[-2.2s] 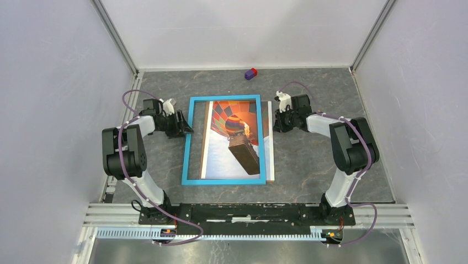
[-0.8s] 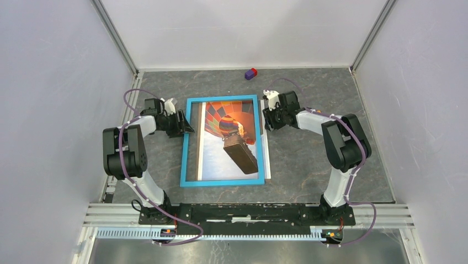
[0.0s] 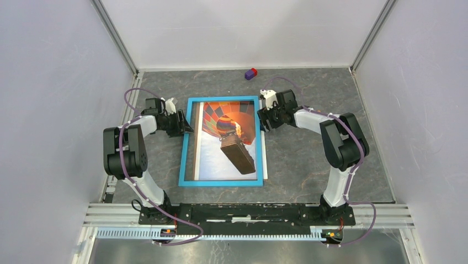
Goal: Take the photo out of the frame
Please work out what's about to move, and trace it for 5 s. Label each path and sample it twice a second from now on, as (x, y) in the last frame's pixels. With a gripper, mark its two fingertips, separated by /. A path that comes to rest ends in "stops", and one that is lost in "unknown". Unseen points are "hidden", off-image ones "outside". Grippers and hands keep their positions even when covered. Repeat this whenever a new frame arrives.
robot's left gripper: (185, 134)/(193, 132) (185, 134)/(193, 132) (183, 134)/(192, 131) (183, 134)/(192, 131) (180, 133)/(189, 130) (176, 133)/(185, 130) stops
robot's right gripper: (261, 128)/(272, 121) (263, 127)/(271, 122) (261, 127)/(270, 121) (259, 128)/(268, 121) (257, 130)/(264, 125) (256, 129)/(265, 122) (265, 121)/(270, 119) (261, 120)/(264, 120) (258, 117)/(260, 118) stops

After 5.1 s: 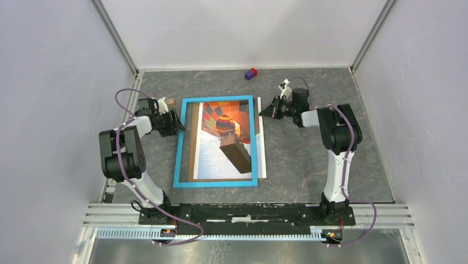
blue picture frame: (216, 141) (215, 141) (214, 141) (214, 141) (216, 141) (218, 142) (222, 141) (227, 138) stops
hot-air balloon photo: (230, 139) (233, 138) (236, 137) (238, 136) (239, 136) (239, 136) (240, 136) (241, 133) (249, 125) (260, 114) (286, 89)
robot's left gripper: (176, 133)/(185, 130) (176, 133)/(185, 130) (176, 133)/(185, 130) (176, 133)/(186, 129) (176, 133)/(186, 130) (178, 142)/(188, 138) (187, 137)/(192, 133) (189, 134)/(198, 126) (184, 133)/(194, 124) (182, 133)/(193, 123) (173, 136)/(187, 127)
robot's right gripper: (261, 113)/(261, 113) (262, 110)/(262, 110) (261, 106)/(261, 106) (267, 110)/(267, 110) (266, 121)/(272, 121) (268, 129)/(268, 129) (271, 128)/(271, 128) (269, 125)/(269, 125) (273, 113)/(273, 113) (280, 101)/(280, 101) (301, 79)/(301, 79)

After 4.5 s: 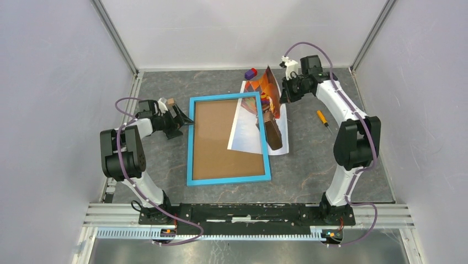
hot-air balloon photo: (260, 114) (286, 88) (255, 77) (218, 98) (215, 131) (222, 140) (225, 138) stops
robot's left gripper: (182, 133)/(193, 123) (172, 136)/(186, 127) (165, 135)/(181, 129) (159, 135)/(175, 128) (156, 136)/(171, 128) (157, 137)/(172, 129) (158, 137)/(172, 129) (158, 137)/(172, 128) (157, 137)/(172, 128) (140, 110)/(159, 109) (166, 128)/(184, 132)
robot's right gripper: (281, 101)/(281, 101) (301, 79)/(301, 79) (281, 74)/(281, 74) (246, 90)/(246, 90) (244, 125)/(244, 125) (249, 131)/(249, 131) (254, 126)/(254, 126) (251, 126)/(251, 126) (250, 119)/(262, 115) (282, 100)/(298, 91) (307, 132)/(322, 125)

